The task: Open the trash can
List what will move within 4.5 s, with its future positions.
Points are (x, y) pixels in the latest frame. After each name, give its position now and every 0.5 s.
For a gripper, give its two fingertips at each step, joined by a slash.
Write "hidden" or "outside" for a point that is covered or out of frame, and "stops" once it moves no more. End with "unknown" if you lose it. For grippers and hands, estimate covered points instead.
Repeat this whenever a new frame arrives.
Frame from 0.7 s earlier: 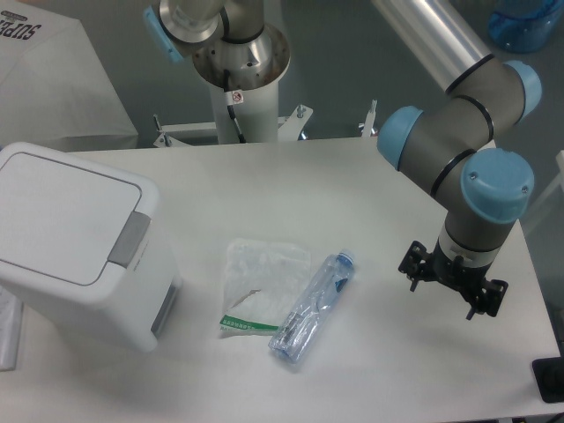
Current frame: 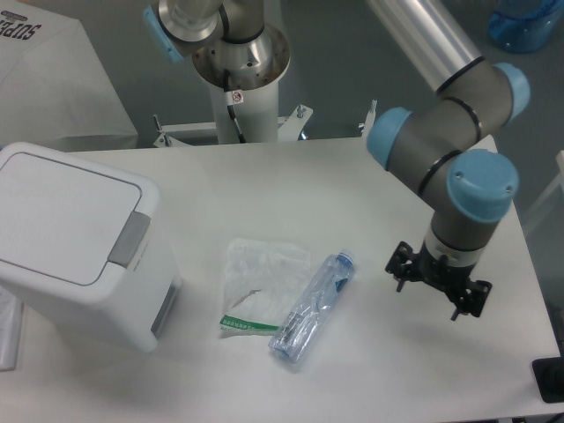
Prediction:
gripper: (455, 313)/(404, 287) (420, 313)/(366, 295) (350, 313)/(291, 297) (250, 276)/(184, 252) (199, 270)/(135, 242) (199, 269)/(138, 243) (197, 269)/(136, 243) (255, 279)/(191, 256) (401, 321)/(339, 304) (478, 322)/(423, 299)

